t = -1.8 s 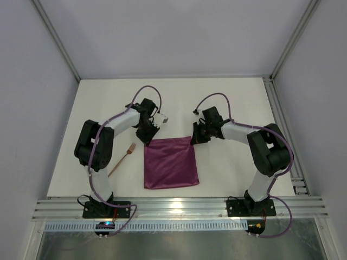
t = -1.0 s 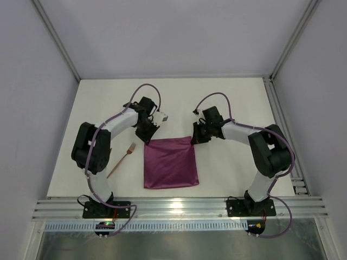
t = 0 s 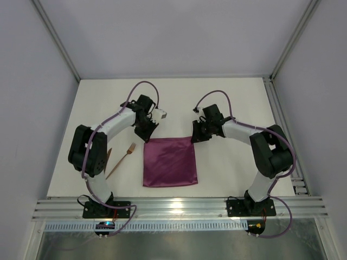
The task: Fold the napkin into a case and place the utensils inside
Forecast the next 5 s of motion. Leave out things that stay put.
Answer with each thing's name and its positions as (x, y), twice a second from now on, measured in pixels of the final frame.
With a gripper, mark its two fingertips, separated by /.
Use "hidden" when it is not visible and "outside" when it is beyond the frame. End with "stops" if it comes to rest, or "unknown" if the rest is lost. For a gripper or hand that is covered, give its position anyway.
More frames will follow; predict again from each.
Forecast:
robot's left gripper: (148, 142)/(148, 142) (148, 142)/(148, 142) (148, 142)/(148, 142) (148, 140)/(148, 140) (147, 137)/(147, 137) (147, 139)/(147, 139) (144, 137)/(149, 140) (149, 163)/(150, 165) (146, 179)/(146, 182) (145, 180)/(146, 182) (148, 172)/(148, 175)
robot's right gripper: (191, 142)/(194, 141) (190, 138)/(192, 138) (190, 139)/(190, 139) (191, 137)/(191, 137) (191, 134)/(191, 134) (192, 136)/(192, 136) (190, 136)/(197, 135) (184, 158)/(184, 158) (189, 179)/(189, 179) (194, 178)/(194, 178) (178, 172)/(178, 172)

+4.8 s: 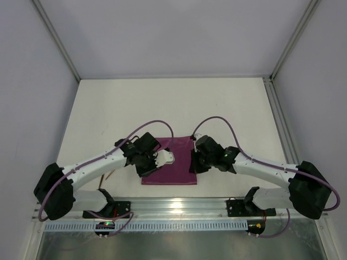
robot's left gripper: (148, 173)/(148, 175) (142, 179)/(143, 181) (142, 179)/(142, 181) (150, 170)/(151, 172) (165, 183)/(165, 183) (167, 184)/(166, 185) (157, 185)/(157, 186) (154, 185)/(154, 185) stops
robot's right gripper: (190, 171)/(190, 171) (172, 178)/(172, 178) (178, 180)/(178, 180) (180, 181)/(180, 181) (180, 180)/(180, 180) (180, 180)/(180, 180) (180, 180)/(180, 180) (180, 180)/(180, 180) (186, 179)/(186, 179) (201, 177)/(201, 177) (207, 172)/(207, 172)

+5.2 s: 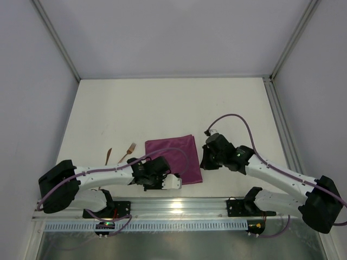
purple cloth napkin: (172, 162) (172, 162) (172, 162) (171, 162) (170, 161) (171, 162) (172, 162) (172, 162) (171, 162) (179, 155) (185, 150)
robot's left gripper: (154, 185)/(154, 185) (154, 185)/(154, 185) (154, 185)/(154, 185) (151, 185)/(151, 185) (146, 187)/(146, 187) (144, 181)/(144, 181) (137, 160)/(138, 161) (140, 158)/(141, 160) (141, 155)/(142, 156) (139, 148)/(140, 150) (141, 145)/(142, 146)
robot's right gripper: (201, 166)/(201, 166) (195, 179)/(195, 179) (194, 178)/(194, 178) (194, 178)/(194, 178) (194, 178)/(194, 178) (195, 173)/(196, 173) (192, 139)/(202, 139) (187, 140)/(194, 140) (188, 139)/(190, 139) (196, 135)/(196, 135) (215, 140)/(215, 140)

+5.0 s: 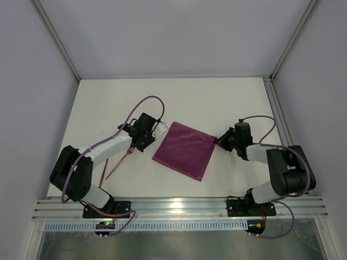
purple cloth napkin: (185, 151) (182, 155) stops
robot's left gripper: (141, 145)/(142, 146) (149, 151)/(151, 154) (150, 157)/(151, 160) (149, 158)/(150, 161) (148, 156)/(150, 160) (138, 142)/(141, 146) (136, 139)/(141, 143) stops
robot's right gripper: (215, 142)/(215, 142) (212, 151)/(214, 152) (215, 141)/(220, 143) (209, 153)/(209, 153) (210, 143)/(212, 143) (181, 108)/(185, 107) (174, 124)/(177, 122) (173, 126)/(174, 125) (173, 127)/(175, 125) (174, 126)/(174, 126) (176, 131)/(176, 131)

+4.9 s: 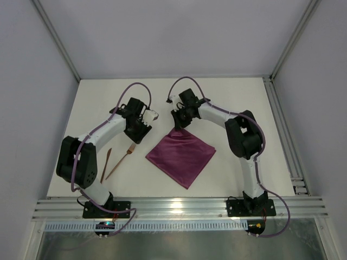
robot's left gripper: (135, 139)/(140, 143) (135, 139)/(140, 143) (135, 140)/(140, 145) (136, 143)/(141, 147) (143, 148)/(147, 153) (151, 155)/(154, 160) (151, 157)/(154, 163) stops
robot's right gripper: (176, 130)/(176, 130) (174, 135)/(174, 135) (179, 163)/(179, 163) (181, 174)/(181, 174) (183, 179)/(183, 179) (183, 181)/(183, 181) (184, 182)/(184, 182) (183, 184)/(186, 181) (184, 160)/(184, 160) (197, 155)/(197, 155) (207, 150)/(207, 150)

